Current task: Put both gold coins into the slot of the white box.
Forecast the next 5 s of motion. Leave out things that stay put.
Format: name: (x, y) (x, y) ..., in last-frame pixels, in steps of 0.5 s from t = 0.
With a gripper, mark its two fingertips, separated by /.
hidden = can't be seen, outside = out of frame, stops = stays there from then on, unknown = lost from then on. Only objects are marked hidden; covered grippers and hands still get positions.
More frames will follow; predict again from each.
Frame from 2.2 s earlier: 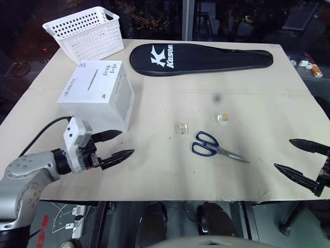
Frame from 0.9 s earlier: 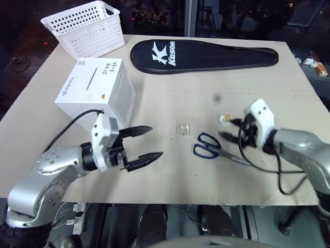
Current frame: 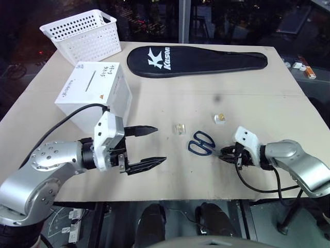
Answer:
blue-handled scissors: (210, 148) (241, 145) (279, 140) (287, 139) (287, 139) hidden hidden hidden (287, 139) stops
gold coin: (225, 117) (225, 117) (225, 117) (225, 117) (225, 117) (225, 117) (225, 115) (211, 113) (194, 115) (190, 117) (190, 117)
left gripper: (158, 129)/(167, 158) (161, 129)/(170, 157) (166, 127)/(174, 155) (166, 124)/(175, 151) (164, 126)/(174, 152) (160, 130)/(170, 156) (158, 127)/(169, 152) (169, 115)/(176, 130) (181, 109)/(184, 114) (183, 110)/(186, 114) (182, 110)/(185, 116)
right gripper: (220, 150)/(218, 157) (246, 148)/(243, 153) (280, 145)/(274, 147) (259, 123)/(248, 130) (229, 117)/(222, 121) (227, 115)/(222, 118) (226, 114)/(225, 116) (214, 112)/(212, 115) (199, 112)/(196, 117) (194, 115)/(192, 119) (194, 114)/(192, 119)

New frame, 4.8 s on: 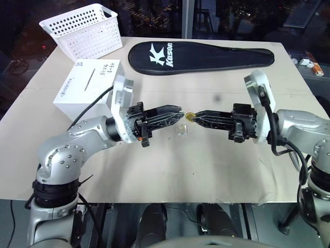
gold coin: (190, 117) (188, 117) (176, 110) (136, 82) (95, 54) (91, 72) hidden hidden hidden hidden hidden
left gripper: (181, 108)/(185, 114) (183, 113)/(186, 119) (174, 110)/(177, 114) (134, 83)/(137, 86) (94, 56)/(96, 58) (90, 72)/(92, 74) (100, 70)/(102, 72) (120, 61)/(121, 64) (130, 98)/(138, 113) (137, 122)/(148, 143) (138, 123)/(149, 145)
right gripper: (195, 114)/(192, 119) (192, 114)/(190, 119) (190, 108)/(186, 116) (195, 85)/(186, 105) (200, 61)/(187, 95) (192, 63)/(180, 99) (189, 71)/(178, 106) (188, 82)/(177, 113) (188, 108)/(180, 123) (187, 123)/(181, 129) (184, 125)/(179, 130)

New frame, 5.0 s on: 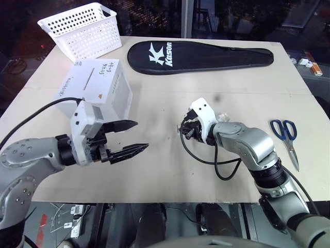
gold coin: (182, 128) (182, 128) hidden (181, 125) (182, 123) (179, 117) (173, 118) (172, 116) (155, 107) (114, 84) (92, 74)
left gripper: (138, 123)/(149, 145) (139, 124)/(150, 145) (138, 122)/(150, 144) (139, 121)/(150, 143) (143, 119)/(155, 139) (157, 114)/(160, 120) (166, 111)/(169, 117) (169, 112)/(172, 117) (153, 104)/(156, 108) (112, 82)/(115, 85) (91, 72)/(93, 74)
right gripper: (184, 125)/(179, 130) (183, 125)/(179, 129) (182, 127)/(180, 130) (183, 124)/(181, 126) (184, 123)/(182, 126) (182, 116)/(180, 121) (177, 116)/(174, 121) (175, 114)/(172, 120) (178, 103)/(174, 115) (185, 74)/(178, 103) (188, 54)/(180, 94)

